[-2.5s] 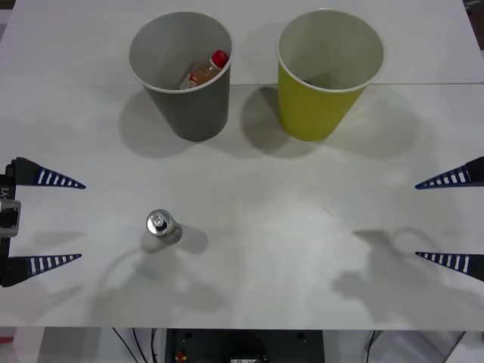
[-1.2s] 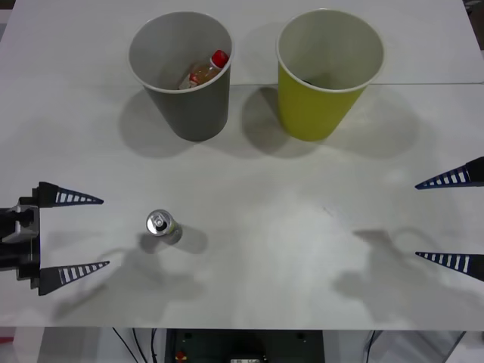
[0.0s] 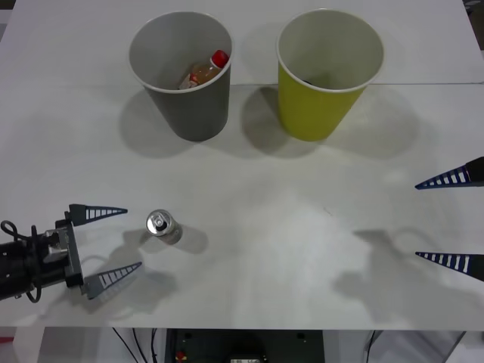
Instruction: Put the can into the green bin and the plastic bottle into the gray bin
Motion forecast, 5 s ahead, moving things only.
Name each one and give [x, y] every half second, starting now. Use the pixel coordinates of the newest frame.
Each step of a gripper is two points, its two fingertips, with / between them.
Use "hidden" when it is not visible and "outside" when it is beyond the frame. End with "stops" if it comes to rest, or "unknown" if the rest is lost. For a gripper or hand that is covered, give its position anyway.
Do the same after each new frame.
black Pepsi can: [164, 227] [164, 227] [164, 227] [164, 227] [164, 227] [164, 225] [165, 221] [165, 214] [166, 196] [166, 178] [184, 140]
robot's left gripper: [139, 262]/[126, 214] [149, 257]/[135, 212] [166, 253]/[150, 209] [182, 249]/[165, 206] [190, 244]/[172, 204] [184, 230]/[180, 220] [183, 223]/[181, 220] [179, 215]/[178, 212] [170, 202]/[169, 198] [181, 180]/[179, 176] [198, 140]/[196, 137]

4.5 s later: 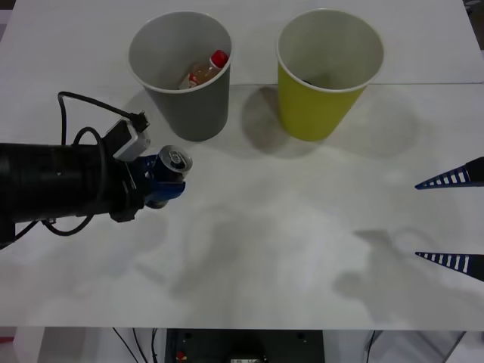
black Pepsi can: [166, 177] [187, 137] [228, 87] [270, 42] [305, 16] [330, 7] [327, 48] [322, 88] [321, 96] stops
robot's left gripper: [181, 177]/[179, 174] [201, 137]/[198, 133] [239, 90]/[236, 87] [284, 38]/[281, 35] [316, 17]/[313, 14] [340, 4]/[336, 2] [358, 20]/[331, 1] [321, 28]/outside [247, 60]/[219, 19] [192, 113]/[172, 61] [147, 177]/[138, 117]

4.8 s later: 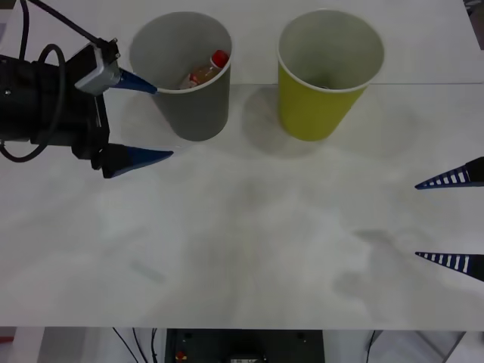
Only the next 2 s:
robot's left gripper: [165, 153]/[150, 95] [126, 204]/[122, 142] [101, 241]/[101, 176] [83, 263]/[85, 196] [77, 265]/[80, 199]

